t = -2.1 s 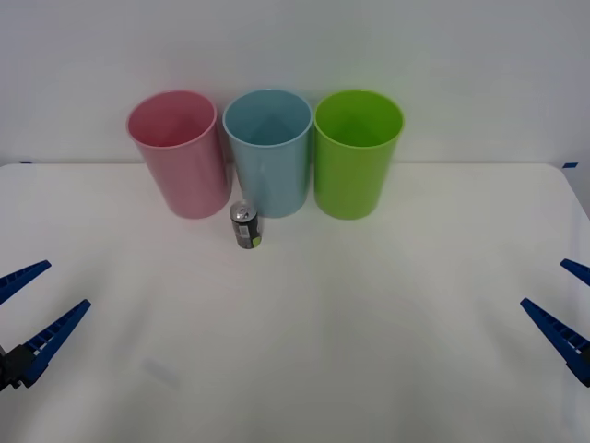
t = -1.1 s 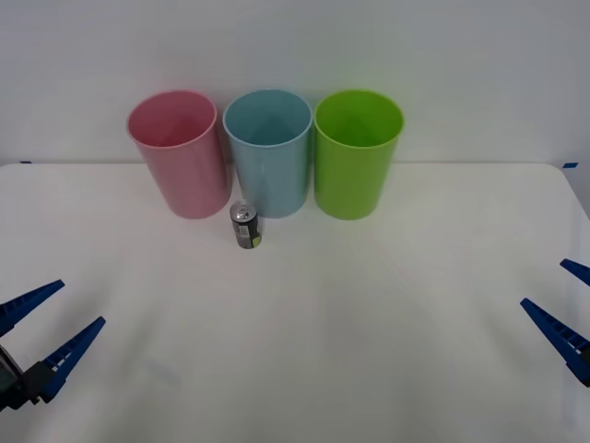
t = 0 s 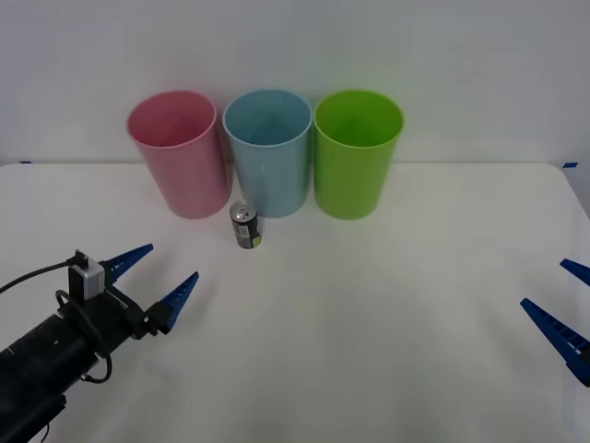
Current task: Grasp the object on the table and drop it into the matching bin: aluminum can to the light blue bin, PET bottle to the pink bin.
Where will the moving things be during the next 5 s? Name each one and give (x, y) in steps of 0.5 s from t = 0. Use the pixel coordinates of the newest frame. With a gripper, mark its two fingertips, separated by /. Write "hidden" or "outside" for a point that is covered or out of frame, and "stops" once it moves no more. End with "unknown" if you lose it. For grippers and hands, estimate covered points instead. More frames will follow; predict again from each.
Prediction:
black aluminum can: (245, 225) (245, 225) (245, 225) (245, 225) (245, 225) (245, 225) (245, 225) (245, 225) (245, 225) (245, 225) (233, 224)
robot's left gripper: (196, 274)/(154, 248) (220, 265)/(180, 244) (235, 256)/(197, 236) (246, 249)/(208, 229) (256, 243)/(218, 223) (262, 235)/(224, 216) (265, 234)/(228, 214) (274, 233)/(236, 214) (273, 231)/(235, 213) (258, 224)/(247, 219) (251, 220)/(248, 218)

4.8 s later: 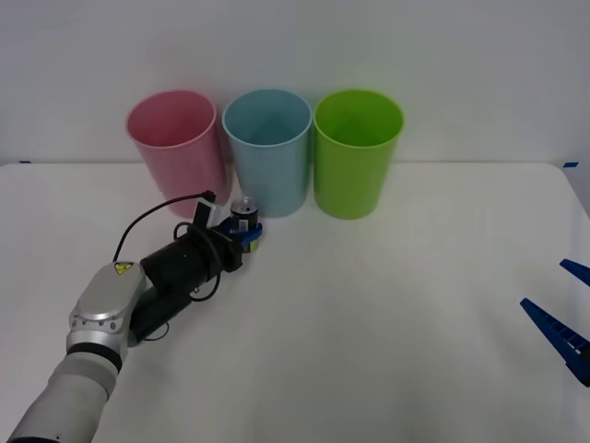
black aluminum can: (245, 224) (215, 223) (183, 223) (153, 184) (124, 137) (140, 77) (186, 50) (226, 35) (246, 34) (253, 61) (265, 136)
robot's left gripper: (255, 222)/(252, 220) (225, 222)/(222, 221) (196, 219)/(193, 217) (168, 179)/(164, 177) (142, 129)/(139, 128) (162, 71)/(159, 70) (205, 46)/(201, 45) (243, 32)/(240, 31) (262, 32)/(258, 31) (269, 35)/(255, 30) (286, 42)/(241, 23)

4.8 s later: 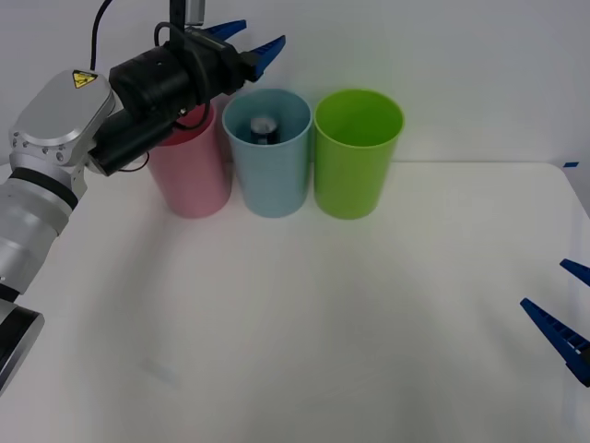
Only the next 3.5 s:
black aluminum can: (265, 136) hidden hidden hidden (265, 159) stops
robot's left gripper: (281, 40)/(245, 25) (284, 40)/(239, 22) (254, 52)/(211, 33) (198, 78)/(157, 60) (126, 142)/(87, 118) (82, 225)/(48, 191) (46, 280)/(15, 240) (33, 292)/(3, 253)

